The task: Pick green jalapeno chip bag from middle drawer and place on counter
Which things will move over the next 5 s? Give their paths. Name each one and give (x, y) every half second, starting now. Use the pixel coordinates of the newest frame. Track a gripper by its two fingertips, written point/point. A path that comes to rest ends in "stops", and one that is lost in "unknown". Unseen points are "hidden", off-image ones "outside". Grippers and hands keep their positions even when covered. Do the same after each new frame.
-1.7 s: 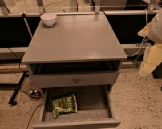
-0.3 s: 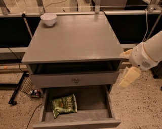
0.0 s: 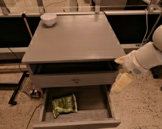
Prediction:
robot gripper: (115, 61)/(113, 92) (114, 67)/(111, 97) (113, 73)/(109, 102) (108, 79)/(103, 107) (105, 81)/(101, 108) (103, 83)/(99, 110) (101, 87)/(97, 112) (99, 89)/(96, 114) (98, 90)/(95, 114) (96, 90)/(93, 114) (91, 91)/(88, 113)

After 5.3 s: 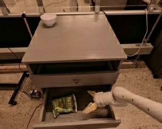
green jalapeno chip bag: (64, 105) (64, 105) (64, 105) (64, 105) (64, 105) (64, 105) (64, 105) (63, 107) (63, 107) (66, 106) (69, 104)
robot gripper: (88, 91)/(84, 113) (87, 91)/(83, 112) (84, 90)/(79, 111) (82, 90)/(77, 111) (79, 90)/(74, 110) (77, 91)/(72, 111) (75, 93)/(70, 111) (73, 99)/(70, 106) (72, 101)/(71, 104) (75, 100)/(74, 102) (78, 98)/(77, 101)

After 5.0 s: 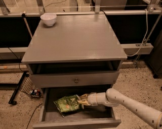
green jalapeno chip bag: (69, 104) (72, 100) (74, 97) (76, 96) (77, 95) (79, 93) (82, 88) (84, 87) (85, 84) (85, 80) (86, 76)
robot gripper: (78, 98)/(77, 101) (81, 94)/(80, 96) (82, 90)/(82, 92) (83, 89)/(83, 91) (84, 88)/(84, 90) (86, 85)/(86, 87) (88, 79)/(88, 81) (90, 78)/(90, 80) (90, 75)/(90, 76) (91, 70)/(91, 72) (91, 66)/(91, 67)

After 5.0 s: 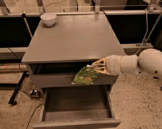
green jalapeno chip bag: (86, 76) (89, 70) (92, 60) (92, 53) (89, 46) (87, 43) (84, 42) (84, 42) (83, 42) (82, 41) (82, 41)
robot gripper: (91, 66)/(91, 67) (93, 58)/(93, 61) (95, 45)/(95, 47) (91, 35)/(91, 38) (87, 28)/(87, 30) (83, 25)/(84, 28) (80, 24)/(81, 26) (80, 24)/(81, 27) (79, 24)/(80, 27) (77, 14)/(85, 39) (79, 8)/(92, 41)

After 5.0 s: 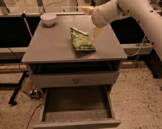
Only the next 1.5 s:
robot gripper: (79, 8)/(92, 41) (96, 5)/(104, 40) (113, 2)/(116, 38) (124, 0)/(124, 38)

